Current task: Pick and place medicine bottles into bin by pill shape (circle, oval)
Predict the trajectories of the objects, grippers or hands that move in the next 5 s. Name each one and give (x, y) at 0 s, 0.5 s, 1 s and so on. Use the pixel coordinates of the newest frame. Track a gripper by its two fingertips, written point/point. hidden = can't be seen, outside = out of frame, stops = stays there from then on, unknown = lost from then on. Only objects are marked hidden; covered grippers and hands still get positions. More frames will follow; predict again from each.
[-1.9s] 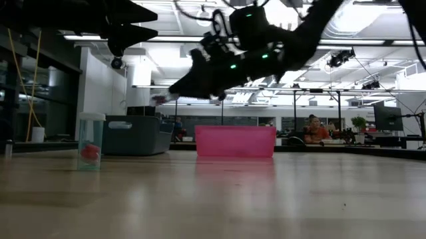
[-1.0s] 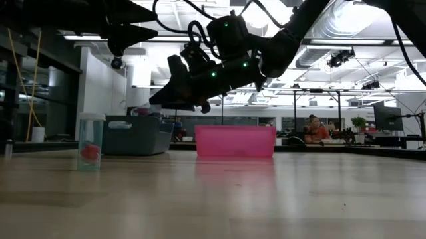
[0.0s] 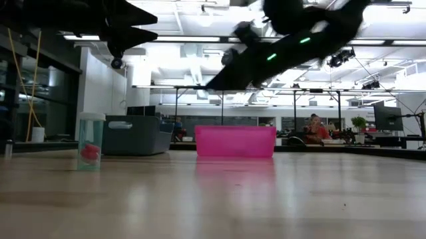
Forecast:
clear bottle with red pills: (91, 141) (91, 141) (91, 141) (91, 141) (91, 141) (91, 141) (91, 141) (91, 141) (91, 141) (96, 130) (152, 46)
robot's left gripper: (158, 24)/(158, 9) (158, 24)/(158, 8) (158, 24)/(158, 8) (158, 24)/(158, 8) (163, 30)/(156, 5) (149, 60)/(127, 38) (124, 66)/(93, 46) (110, 113)/(74, 104) (113, 113)/(84, 107) (108, 108)/(93, 105) (158, 20)/(151, 16)
robot's right gripper: (204, 90)/(212, 93) outside/(275, 16) (282, 1)/(276, 17) (282, 1)/(276, 18) (280, 5)/(276, 21) (280, 9)/(276, 24) (280, 10)/(276, 26) stops

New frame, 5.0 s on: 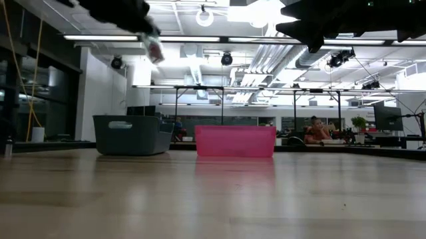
clear bottle with red pills: (152, 46) (168, 68) hidden hidden hidden hidden hidden hidden hidden hidden hidden
robot's left gripper: (158, 20)/(151, 16) (171, 50)/(173, 48) (149, 99)/(152, 97) (142, 117)/(147, 116) (142, 119)/(147, 118) (147, 107)/(154, 104) (157, 13)/outside (145, 14)/(142, 0) (145, 14)/(142, 1) (145, 19)/(143, 6) (145, 22)/(143, 9)
robot's right gripper: (280, 13)/(276, 28) (280, 13)/(276, 28) (280, 14)/(276, 29) (279, 16)/(276, 30) (279, 16)/(276, 30) (279, 16)/(276, 30) (279, 16)/(276, 30) (279, 16)/(276, 31) (279, 1)/(275, 20) (357, 2)/(341, 29) outside

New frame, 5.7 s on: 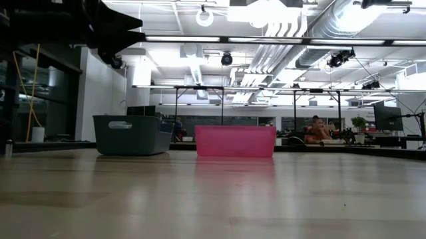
clear medicine bottle: hidden hidden hidden hidden hidden hidden hidden (257, 129) (257, 131) (257, 136) (256, 140)
robot's right gripper: outside outside outside outside outside (342, 81)/(336, 81) (245, 86)/(247, 85) (255, 110)/(257, 110) (263, 122)/(265, 122) (259, 120)/(262, 119) (255, 92)/(258, 95)

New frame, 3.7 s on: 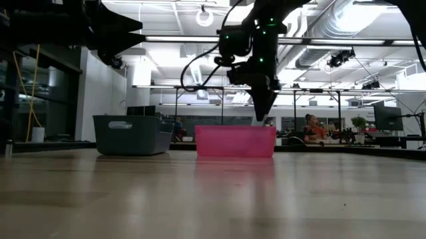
clear medicine bottle: (257, 129) (257, 133) (256, 138) (256, 142) stops
robot's left gripper: (145, 26)/(143, 14) (145, 26)/(143, 14) (145, 27)/(143, 15) (145, 29)/(143, 18) (145, 32)/(145, 22) (119, 26)/(119, 23) (114, 33)/(114, 32) (109, 44)/(109, 44) stops
robot's right gripper: (262, 120)/(264, 120) (263, 122)/(266, 122) (257, 107)/(259, 107) (257, 69)/(260, 77) (265, 53)/(266, 63) (266, 60)/(267, 70) (266, 60)/(267, 70) (270, 62)/(270, 72) (299, 64)/(299, 65) (320, 53)/(320, 53) (334, 53)/(334, 53)

